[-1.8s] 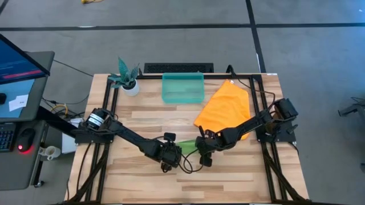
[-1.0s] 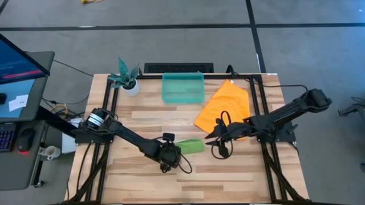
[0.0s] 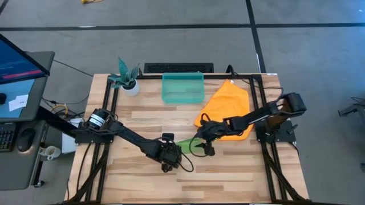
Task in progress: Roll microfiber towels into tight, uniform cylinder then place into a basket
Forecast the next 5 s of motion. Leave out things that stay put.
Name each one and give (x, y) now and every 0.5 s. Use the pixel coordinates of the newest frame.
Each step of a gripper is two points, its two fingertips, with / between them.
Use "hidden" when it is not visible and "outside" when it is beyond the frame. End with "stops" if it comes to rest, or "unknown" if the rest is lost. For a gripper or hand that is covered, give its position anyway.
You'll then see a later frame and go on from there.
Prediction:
robot's left gripper: (172, 151)/(172, 154) (171, 151)/(171, 154) (171, 150)/(170, 154) (158, 153)/(158, 157) (153, 161)/(153, 161) (168, 147)/(168, 148) (171, 137)/(173, 145) (173, 139)/(175, 147) (173, 145)/(174, 152) (173, 151)/(174, 152) (173, 147)/(173, 147)
robot's right gripper: (195, 147)/(193, 138) (194, 149)/(194, 140) (197, 148)/(197, 142) stops

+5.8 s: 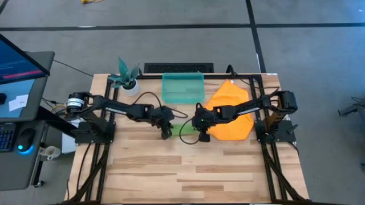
rolled green towel: (185, 129) (184, 111) (183, 93) (183, 95) (183, 96) (184, 98) (184, 100) (186, 100) stops
robot's left gripper: (172, 127)/(172, 127) (172, 110)/(172, 111) (171, 90)/(171, 90) (172, 89)/(172, 89) (172, 95)/(172, 95) (172, 93)/(172, 95) (173, 85)/(174, 88) (171, 84)/(172, 88) (174, 88)/(174, 91) (188, 104)/(188, 108) (202, 116)/(202, 120)
robot's right gripper: (194, 129)/(194, 128) (192, 115)/(192, 114) (190, 94)/(190, 94) (192, 89)/(192, 88) (194, 96)/(194, 95) (195, 98)/(195, 97) (196, 101)/(195, 98) (197, 102)/(196, 94) (209, 101)/(210, 94) (214, 110)/(215, 104) (213, 114)/(214, 107)

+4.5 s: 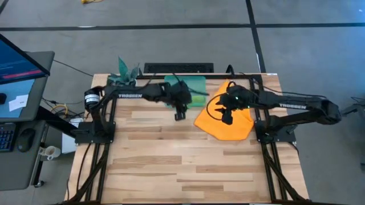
orange towel: (226, 113) (226, 113) (226, 113) (226, 113) (225, 114) (222, 121) (215, 131) (209, 139) (206, 141) stops
robot's left gripper: (188, 104)/(188, 108) (202, 116)/(202, 120) (201, 118)/(201, 122) (203, 119)/(203, 123) (198, 123)/(198, 127) (193, 140)/(192, 143) (184, 152)/(184, 155) (174, 156)/(174, 159) (180, 148)/(179, 152) (172, 149)/(172, 153) (187, 140)/(186, 144)
robot's right gripper: (214, 110)/(215, 104) (213, 114)/(214, 107) (213, 119)/(215, 112) (213, 118)/(215, 111) (216, 119)/(217, 113) (216, 119)/(217, 113) (216, 119)/(218, 113) (217, 124)/(219, 118) stops

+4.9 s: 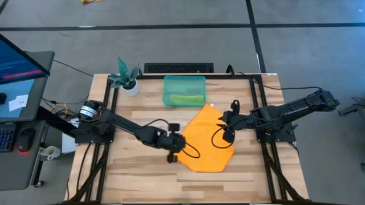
orange towel: (204, 140) (204, 140) (201, 143) (198, 153) (195, 154) (192, 154) stops
robot's left gripper: (182, 141)/(182, 145) (193, 134)/(193, 138) (182, 140)/(184, 144) (178, 158)/(179, 162) (183, 138)/(184, 142) (177, 130)/(179, 134) stops
robot's right gripper: (216, 125)/(218, 119) (215, 124)/(216, 118) (215, 125)/(217, 119) (217, 138)/(219, 133) (218, 139)/(219, 134) (219, 133)/(221, 128) (216, 126)/(219, 122) (216, 125)/(219, 123) (213, 128)/(216, 125) (209, 129)/(212, 125) (213, 131)/(217, 128)

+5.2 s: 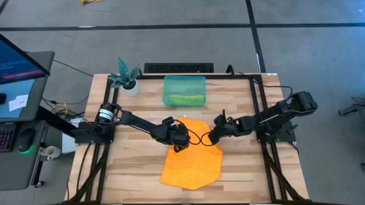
orange towel: (192, 154) (192, 154) (191, 153) (190, 152) (194, 148) stops
robot's left gripper: (176, 132)/(178, 135) (176, 132)/(178, 135) (176, 131)/(177, 135) (170, 130)/(172, 133) (172, 123)/(174, 126) (171, 122)/(173, 125) (156, 123)/(157, 127) (163, 127)/(164, 131) (171, 117)/(172, 121) (168, 104)/(172, 111) (173, 115)/(176, 121)
robot's right gripper: (210, 132)/(214, 129) (211, 134)/(214, 131) (212, 132)/(213, 132) (216, 128)/(216, 128) (218, 115)/(218, 115) (217, 116)/(218, 115) (217, 117)/(218, 116) (214, 119)/(215, 118) (223, 107)/(224, 106) (227, 106)/(228, 106) (222, 109)/(225, 106)

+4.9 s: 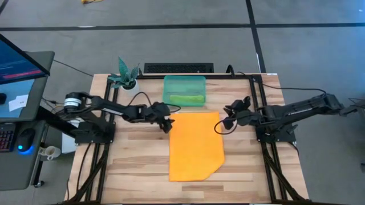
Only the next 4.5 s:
robot's right gripper: (223, 109)/(225, 106) (220, 110)/(226, 105) (219, 111)/(224, 106) (217, 115)/(222, 110) (217, 113)/(222, 109) (217, 115)/(221, 110) (215, 116)/(219, 111) (213, 116)/(216, 114) (214, 116)/(214, 115) (209, 121)/(209, 121)

